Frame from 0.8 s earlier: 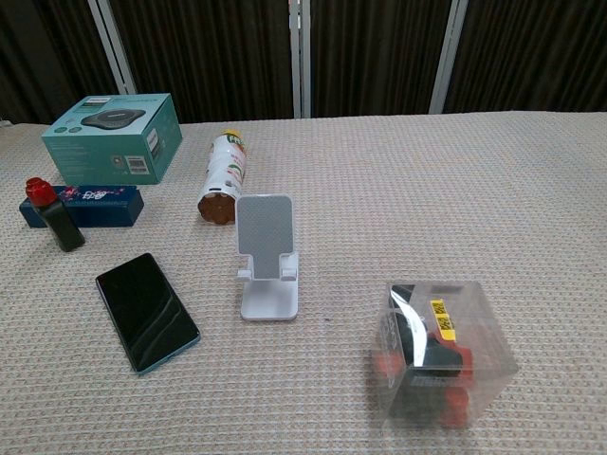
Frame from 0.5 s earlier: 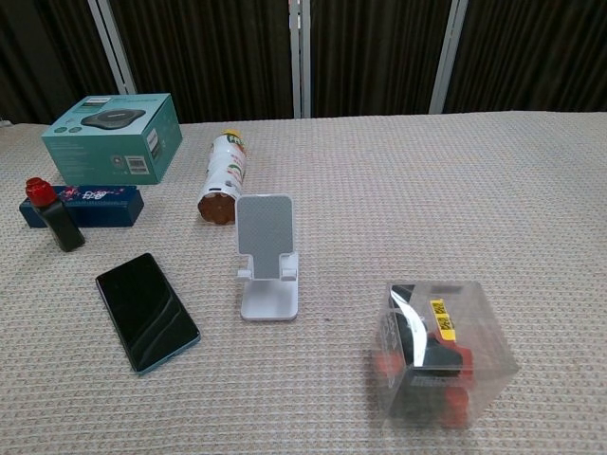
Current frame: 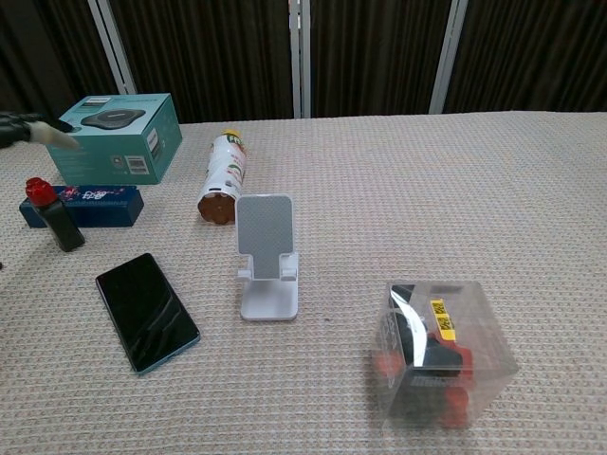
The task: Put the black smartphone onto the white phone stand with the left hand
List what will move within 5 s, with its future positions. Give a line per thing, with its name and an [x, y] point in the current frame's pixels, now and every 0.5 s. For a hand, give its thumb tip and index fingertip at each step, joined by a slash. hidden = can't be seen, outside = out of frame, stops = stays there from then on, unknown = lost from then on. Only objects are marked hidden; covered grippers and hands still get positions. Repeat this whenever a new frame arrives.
black smartphone: [147, 312] [147, 312] [147, 312] [148, 312] [142, 305] [131, 219] [206, 189] [249, 178] [257, 183] [263, 193] [268, 198]
left robot hand: [1, 266]/[79, 145] [85, 316]/[161, 248] [121, 345]/[193, 300] [125, 352]/[196, 309] [130, 352]/[195, 305] [120, 272]/[186, 227] [179, 234]/[255, 226] [213, 221]/[293, 234] [223, 225]/[298, 239] [229, 233]/[304, 247] [230, 238]/[310, 253]

